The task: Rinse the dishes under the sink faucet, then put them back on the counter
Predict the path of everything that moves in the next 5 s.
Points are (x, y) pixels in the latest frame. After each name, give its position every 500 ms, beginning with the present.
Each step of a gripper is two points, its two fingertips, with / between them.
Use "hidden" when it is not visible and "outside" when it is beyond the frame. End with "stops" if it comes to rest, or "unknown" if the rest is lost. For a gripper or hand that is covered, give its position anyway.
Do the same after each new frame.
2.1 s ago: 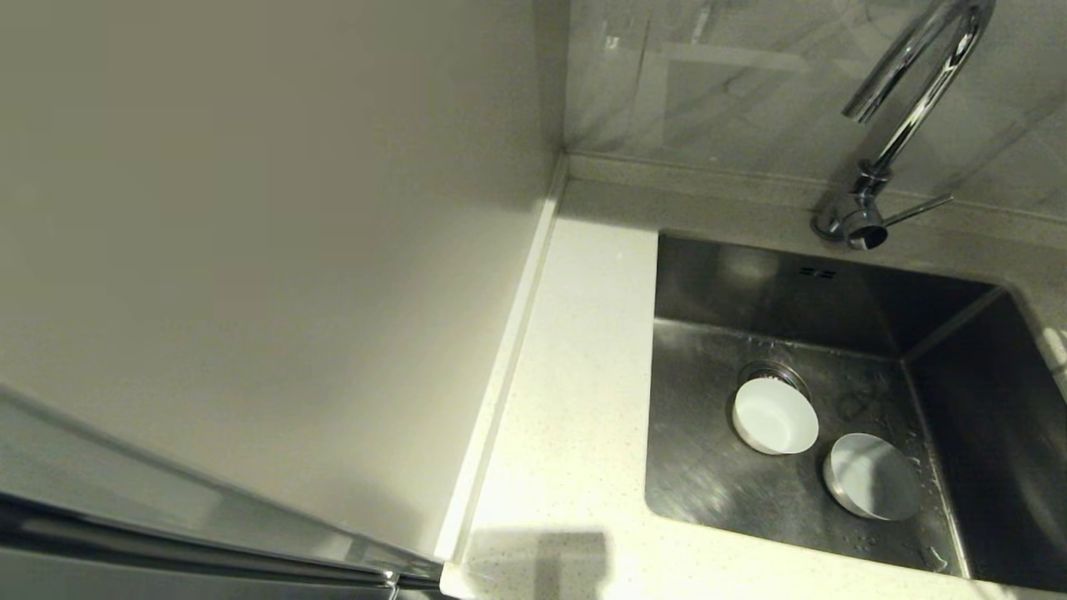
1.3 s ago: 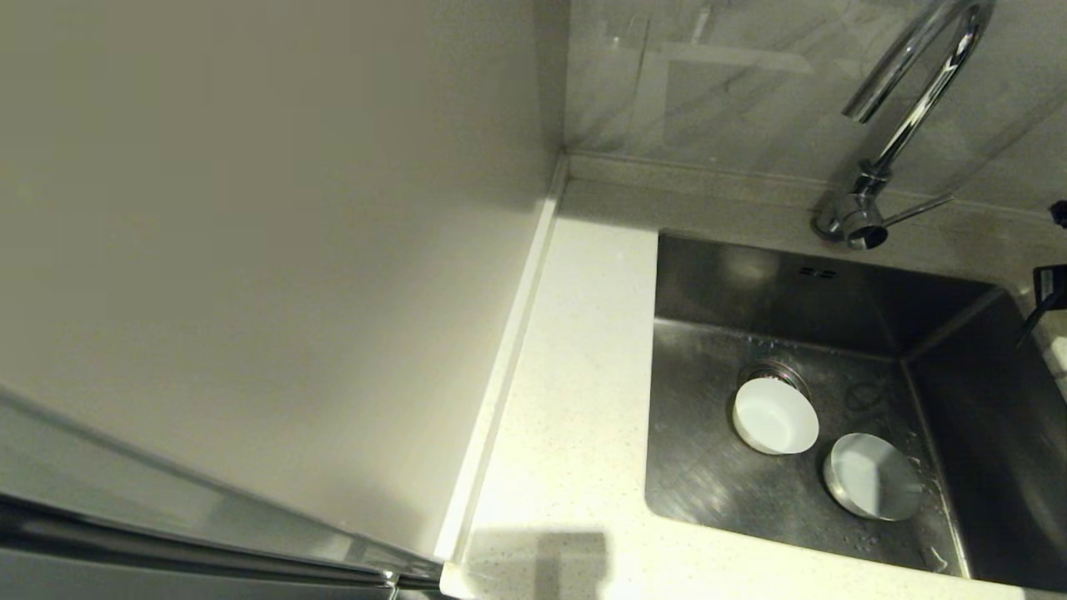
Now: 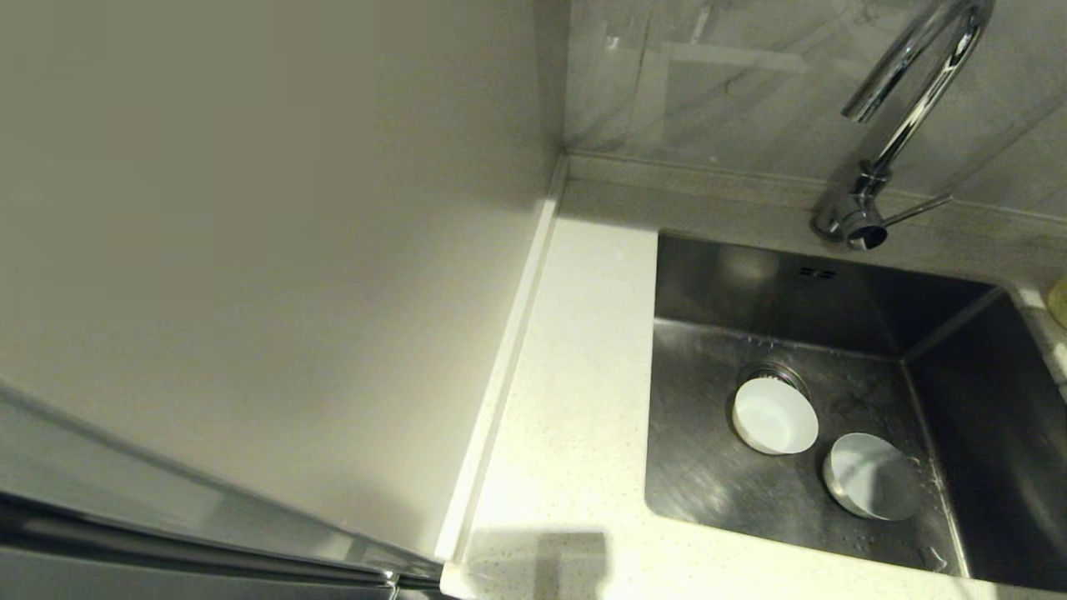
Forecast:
robot's right gripper: outside (1053, 350)/outside (951, 414)/(1040, 413) (900, 410)/(986, 391) (849, 419)/(926, 401) (782, 406)/(848, 390) (770, 409)/(834, 395) (771, 410)/(835, 398) (771, 414)/(824, 406) (791, 411)/(793, 411) (796, 402)/(797, 401)

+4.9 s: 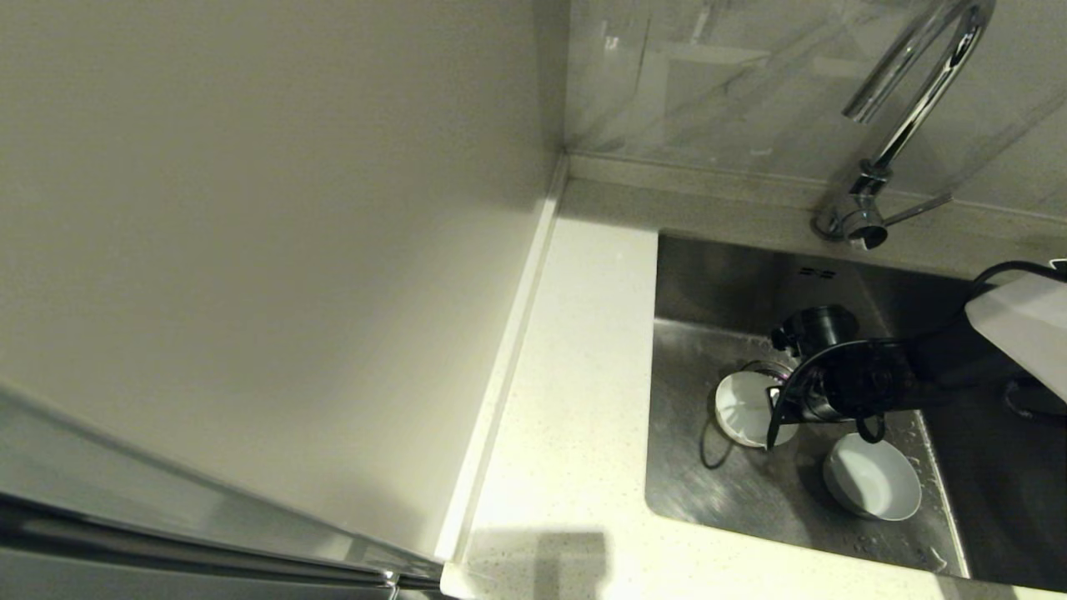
shallow white bowl: (757, 410) (768, 399) (779, 403) (779, 403) (779, 403) (779, 403) (779, 403) (779, 403) (795, 394) (813, 384) (917, 372)
robot's right gripper: (794, 407)/(795, 406) (813, 387)/(815, 387) (859, 386)/(861, 386) (835, 379)/(858, 379) (806, 380)/(857, 382) (782, 389)/(839, 400) (777, 394)/(835, 407) (790, 402)/(821, 409) (814, 403)/(816, 404) (846, 391)/(848, 391) (954, 378)/(956, 378)

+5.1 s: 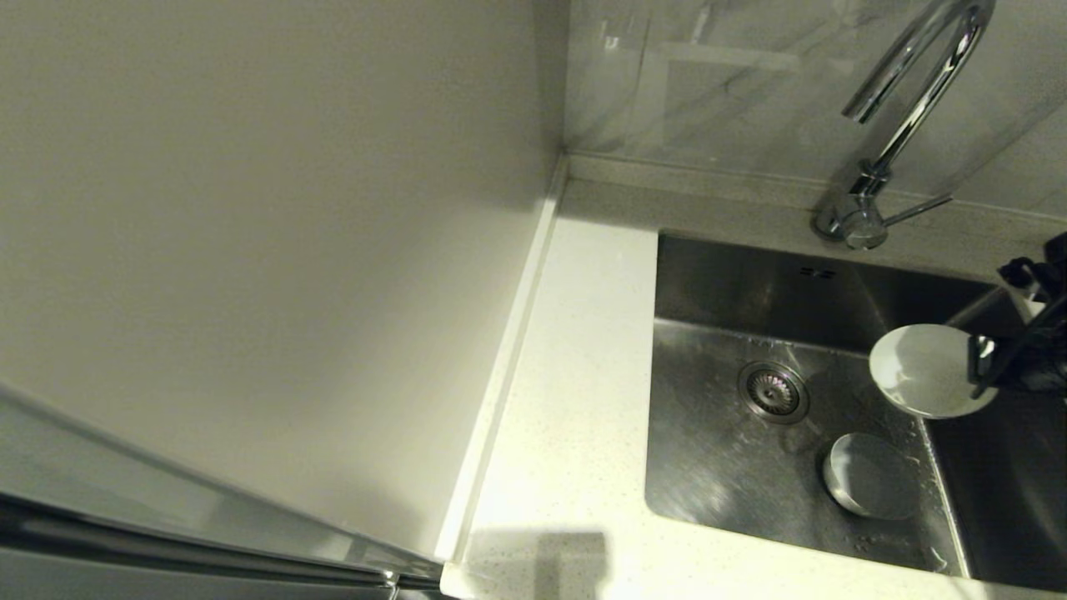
shallow white bowl: (934, 370) (1054, 286) hidden hidden hidden hidden hidden hidden hidden hidden hidden
robot's right gripper: (984, 378)/(986, 378) outside outside outside outside outside outside outside outside outside outside

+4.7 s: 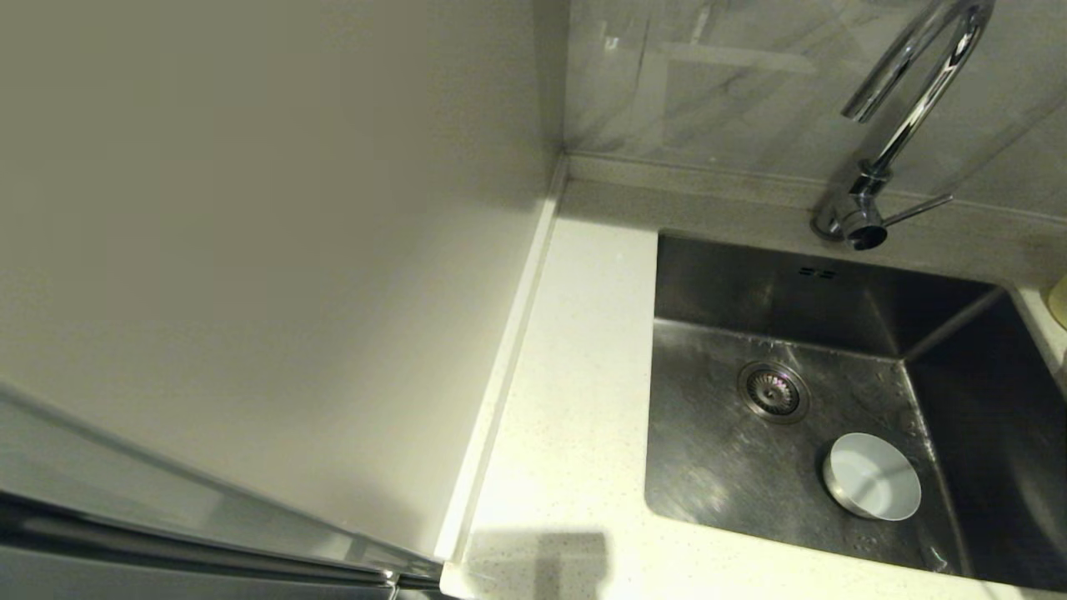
robot's right gripper: outside outside outside (1046, 325)/outside (964, 416)/outside (906, 444)/(1009, 444) (821, 448)/(909, 464) (796, 453)/(876, 470) (792, 442)/(867, 461) (808, 443)/(883, 464) (817, 449)/(880, 466)

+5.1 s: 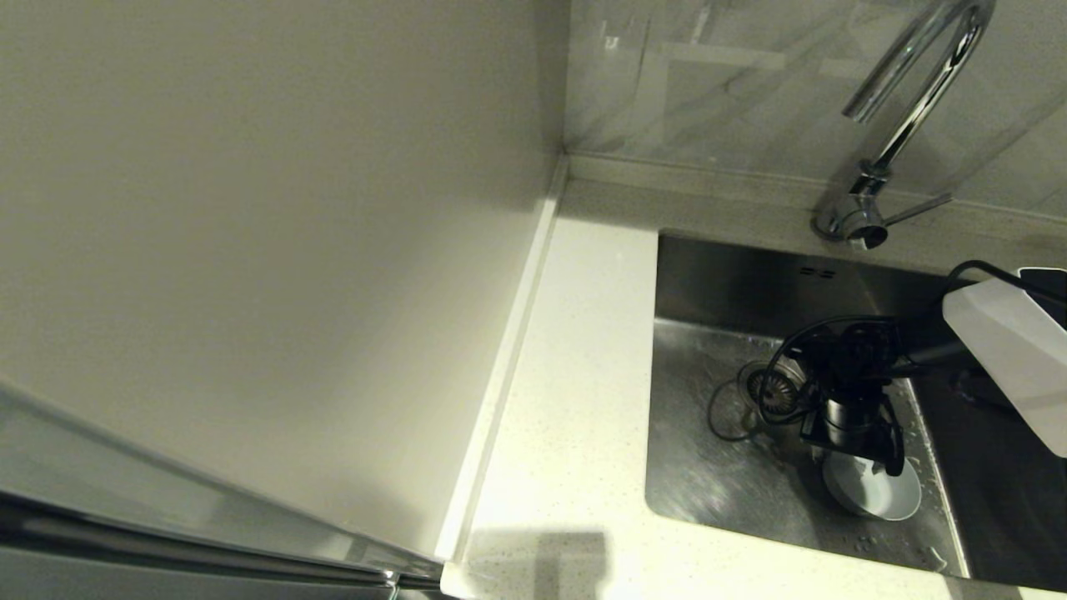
deep pale blue bowl: (872, 477) (896, 482) (905, 456) (847, 409) (779, 311) (809, 285) (875, 329) hidden hidden hidden hidden
robot's right gripper: (823, 451)/(874, 465) (850, 459)/(852, 460) (854, 439)/(856, 439) (821, 371)/(823, 372) (761, 256)/(761, 258) (808, 253)/(808, 256) (878, 266)/(878, 269) (1028, 379)/(1030, 380) outside outside outside

